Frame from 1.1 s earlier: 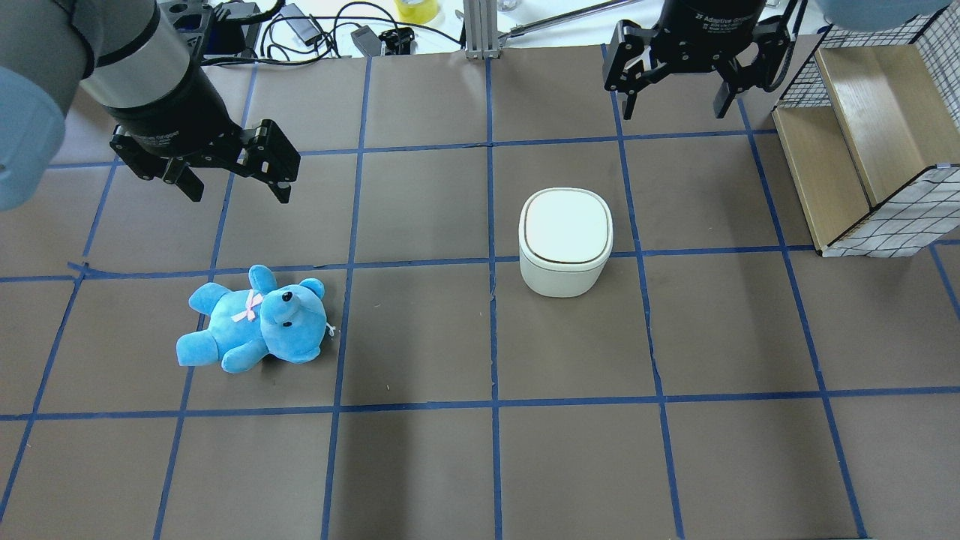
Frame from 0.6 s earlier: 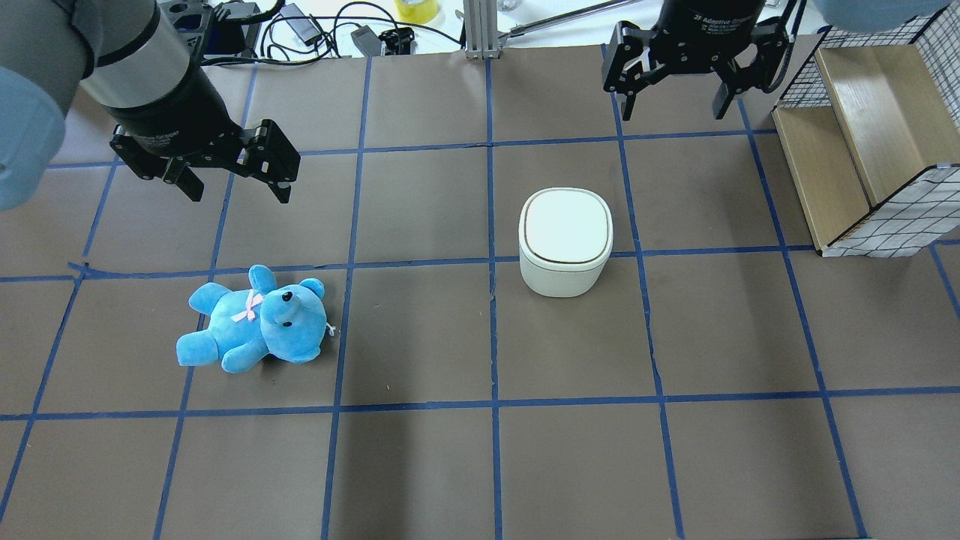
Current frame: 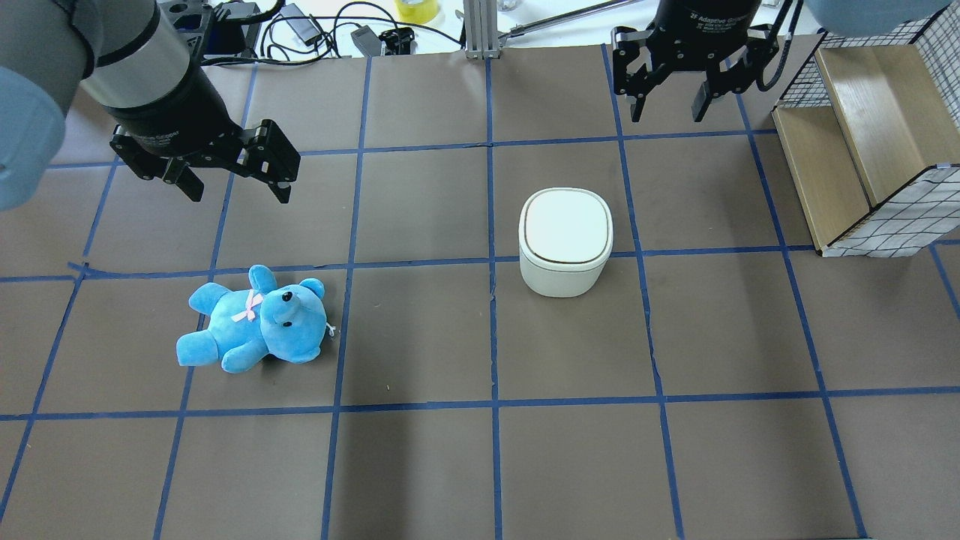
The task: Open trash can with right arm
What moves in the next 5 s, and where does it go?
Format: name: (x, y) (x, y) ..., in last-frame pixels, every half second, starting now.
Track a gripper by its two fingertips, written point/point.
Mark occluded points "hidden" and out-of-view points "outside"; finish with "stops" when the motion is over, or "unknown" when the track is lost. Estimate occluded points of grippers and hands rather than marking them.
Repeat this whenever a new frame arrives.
robot's right gripper: (635, 115)/(698, 115) (649, 117)/(681, 117) (641, 132)/(652, 132) (606, 187)/(606, 187) (590, 221)/(590, 221) (589, 230)/(589, 230) (589, 230)/(589, 230) (583, 193)/(613, 194) (590, 142)/(667, 143) (612, 114)/(696, 111) (613, 113)/(697, 109)

